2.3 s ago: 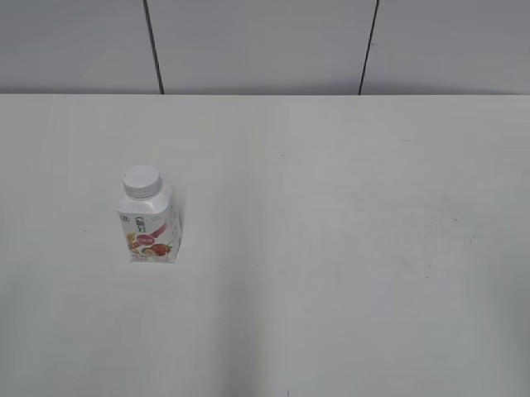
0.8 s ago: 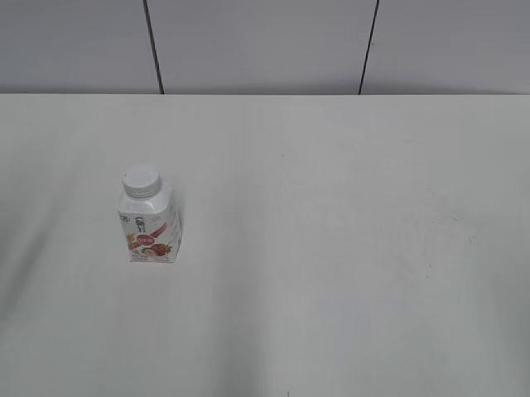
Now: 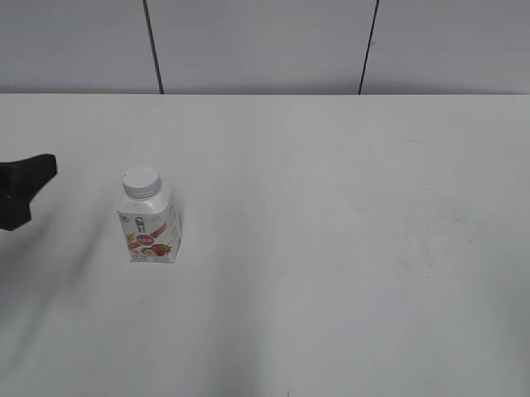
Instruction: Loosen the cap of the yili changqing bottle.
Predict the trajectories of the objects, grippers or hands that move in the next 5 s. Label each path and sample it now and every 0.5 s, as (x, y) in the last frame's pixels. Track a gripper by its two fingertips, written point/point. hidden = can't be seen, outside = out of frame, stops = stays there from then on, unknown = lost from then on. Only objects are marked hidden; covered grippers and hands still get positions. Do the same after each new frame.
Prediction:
white yogurt bottle: (150, 220) (150, 220) (150, 220) (150, 220) (150, 216) (150, 213) (214, 202) (268, 201) (276, 216) stops
white bottle cap: (142, 179) (142, 179) (142, 179) (142, 179) (142, 175) (142, 173) (207, 161) (265, 160) (275, 176) stops
robot's left gripper: outside/(36, 159) (58, 197)/(82, 223) (95, 203)/(101, 238) (120, 207)/(122, 244) (157, 208)/(156, 244) (160, 212)/(160, 235) (208, 207)/(210, 229) (284, 201)/(286, 224) (283, 214)/(285, 236) stops

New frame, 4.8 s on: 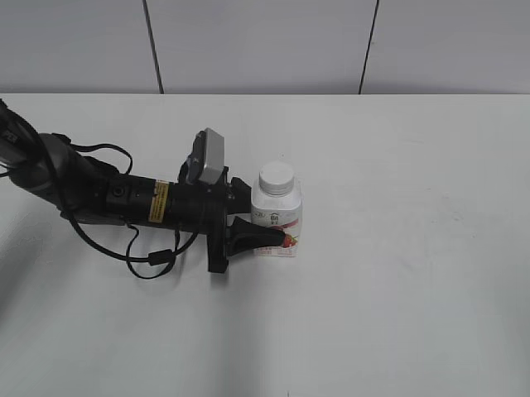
robot's right gripper: outside outside outside outside (520, 133)/outside (403, 120)/(450, 130) (291, 136)/(337, 145) (256, 147)/(299, 157) (259, 147)/(302, 155) (258, 171)/(301, 178) (259, 175)/(293, 181)

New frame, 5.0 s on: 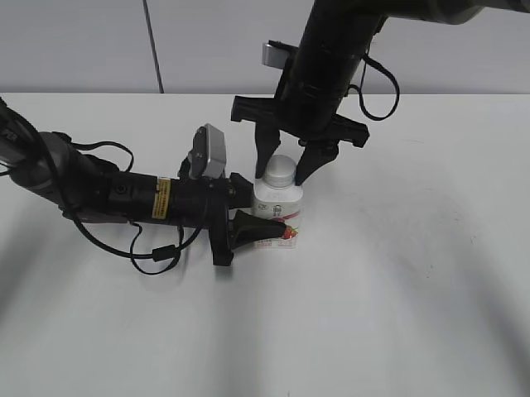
white bottle cap: (280, 169) (279, 170) (278, 170) (278, 170) (262, 151) (278, 131) (290, 118) hidden (474, 197) (508, 233) (502, 236)
robot's right gripper: (259, 175)/(293, 181) (262, 182)/(293, 180) (275, 192)/(287, 174) (286, 193)/(284, 171) (274, 172)/(267, 148) (285, 157)/(282, 134) (313, 124)/(325, 105) (402, 144)/(424, 141) (463, 203)/(489, 204) (493, 235)/(521, 234) (489, 243)/(518, 243)

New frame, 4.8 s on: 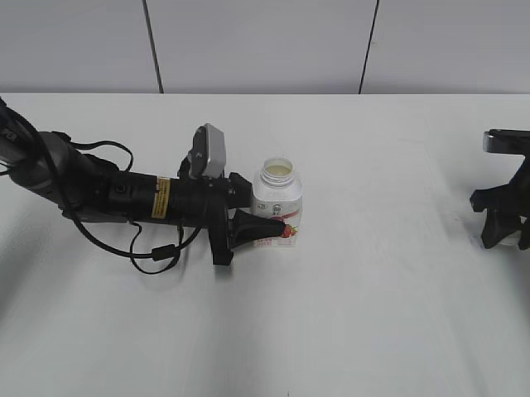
robot's left gripper: (280, 207)/(284, 228) (280, 207)/(284, 228) (280, 207)/(284, 227) (283, 200)/(288, 235) (281, 138)/(287, 174) (188, 40)/(219, 65) (61, 46)/(105, 64) (5, 120)/(55, 130) outside/(52, 134) outside outside
robot's right gripper: (489, 243)/(518, 243) (482, 243)/(523, 243) (483, 207)/(524, 209) (490, 181)/outside (509, 140)/outside outside outside outside outside outside outside

